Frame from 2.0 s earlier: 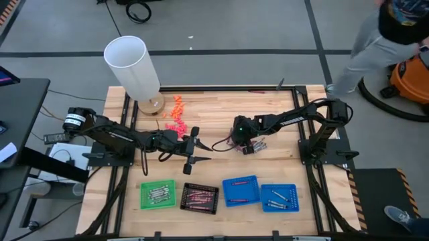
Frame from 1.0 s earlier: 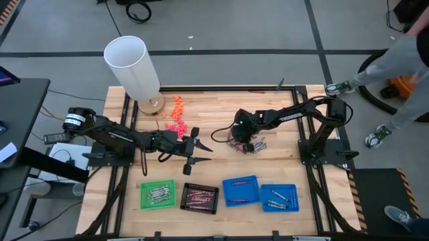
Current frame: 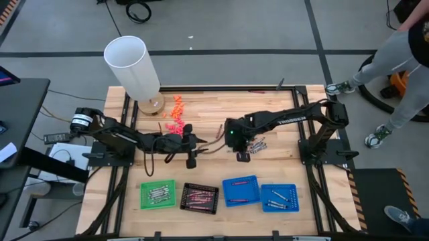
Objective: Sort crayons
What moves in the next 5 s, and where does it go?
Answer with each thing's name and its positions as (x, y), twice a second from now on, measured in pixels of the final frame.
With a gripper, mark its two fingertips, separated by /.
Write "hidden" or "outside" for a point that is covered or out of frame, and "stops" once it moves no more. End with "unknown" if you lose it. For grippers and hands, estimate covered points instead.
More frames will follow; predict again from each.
pink crayon: (219, 131) (219, 131) (219, 131) (219, 131) (219, 131) (219, 131) (219, 131) (219, 131) (219, 131) (223, 134) (228, 136)
robot's left gripper: (208, 143)/(208, 149) (208, 140)/(209, 147) (208, 140)/(209, 146) (209, 138)/(211, 144) (210, 134)/(211, 141) (214, 132)/(215, 140) (214, 128)/(217, 135) (221, 127)/(224, 133) (219, 127)/(222, 133) (219, 132)/(219, 133) (222, 134)/(223, 135)
robot's right gripper: (234, 152)/(234, 151) (249, 170)/(249, 168) (267, 181)/(267, 179) (280, 193)/(281, 191) (278, 197)/(279, 194) (276, 190)/(277, 187) (267, 172)/(268, 169) (262, 161)/(263, 157) (261, 161)/(262, 158) (261, 161)/(262, 158) (259, 158)/(260, 155)

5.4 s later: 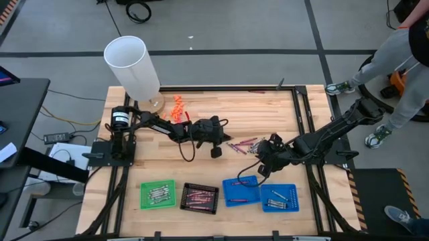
pink crayon: (231, 138) (240, 142) (242, 141) (241, 143) (241, 143) (241, 143) (239, 144) (241, 153) (243, 163) hidden hidden
robot's left gripper: (230, 138)/(231, 139) (240, 143)/(239, 144) (241, 136)/(240, 137) (240, 143)/(240, 144) (240, 143)/(240, 144) (241, 144)/(240, 144) (242, 142)/(241, 149) (242, 146)/(240, 154) (239, 154)/(237, 164) (234, 156)/(232, 165) (221, 150)/(220, 159)
robot's right gripper: (256, 156)/(257, 153) (248, 152)/(250, 148) (238, 145)/(240, 139) (234, 147)/(235, 141) (233, 148)/(234, 142) (232, 145)/(233, 143) (234, 146)/(234, 143) (238, 155)/(238, 153) (244, 167)/(244, 164) (243, 179)/(243, 177) (245, 188)/(244, 186)

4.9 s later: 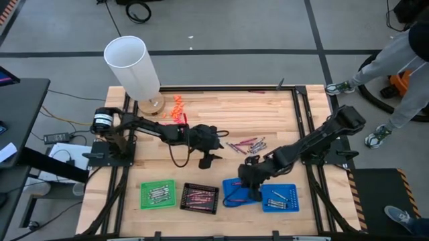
robot's left gripper: (224, 149)/(222, 159) (213, 152)/(211, 162) (212, 152)/(211, 161) (215, 152)/(214, 162) (215, 152)/(214, 162) (214, 152)/(212, 161) (210, 145)/(209, 154) (214, 142)/(213, 152) (209, 135)/(209, 145) stops
robot's right gripper: (243, 187)/(243, 185) (248, 190)/(248, 187) (251, 188)/(250, 184) (246, 176)/(246, 171) (251, 160)/(251, 155) (253, 148)/(253, 144) (255, 144)/(255, 140) (252, 141)/(252, 137) (253, 143)/(253, 140) (253, 142)/(253, 141) (249, 144)/(249, 143)

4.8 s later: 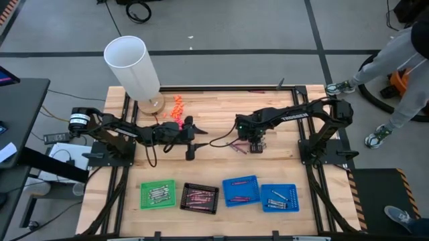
robot's right gripper: (251, 141)/(251, 139) (247, 158)/(246, 157) (245, 179)/(245, 177) (247, 185)/(247, 183) (245, 176)/(245, 174) (244, 155)/(244, 152) (245, 148)/(245, 146) (243, 143)/(244, 140) (244, 146)/(245, 141) (247, 148)/(247, 143) (249, 147)/(249, 146)

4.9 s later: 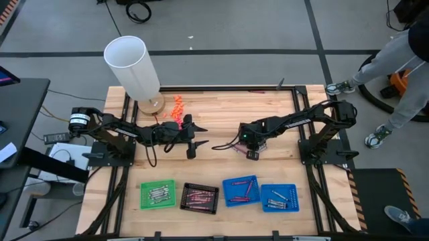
robot's right gripper: (249, 148)/(249, 145) (248, 146)/(248, 145) (244, 151)/(244, 150) (245, 177)/(244, 176) (247, 182)/(247, 180) (255, 172)/(255, 169) (264, 162)/(264, 159) (264, 157)/(264, 153) stops

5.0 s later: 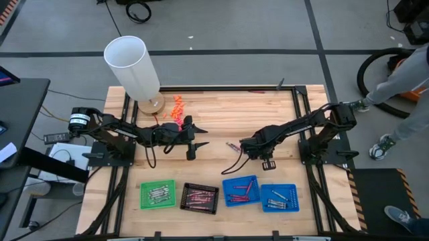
robot's left gripper: (208, 133)/(209, 143) (208, 133)/(209, 143) (208, 133)/(209, 143) (209, 135)/(209, 145) (214, 144)/(213, 153) (225, 146)/(223, 155) (232, 146)/(228, 155) (235, 142)/(232, 151) (240, 140)/(238, 150) (243, 146)/(240, 155) (244, 146)/(242, 153)
robot's right gripper: (265, 156)/(264, 154) (263, 159)/(262, 157) (266, 169)/(265, 168) (275, 190)/(275, 188) (278, 197)/(279, 194) (273, 192)/(274, 188) (260, 170)/(262, 166) (258, 158)/(260, 155) (255, 154)/(257, 151) (253, 150)/(255, 147) (250, 151)/(252, 148)

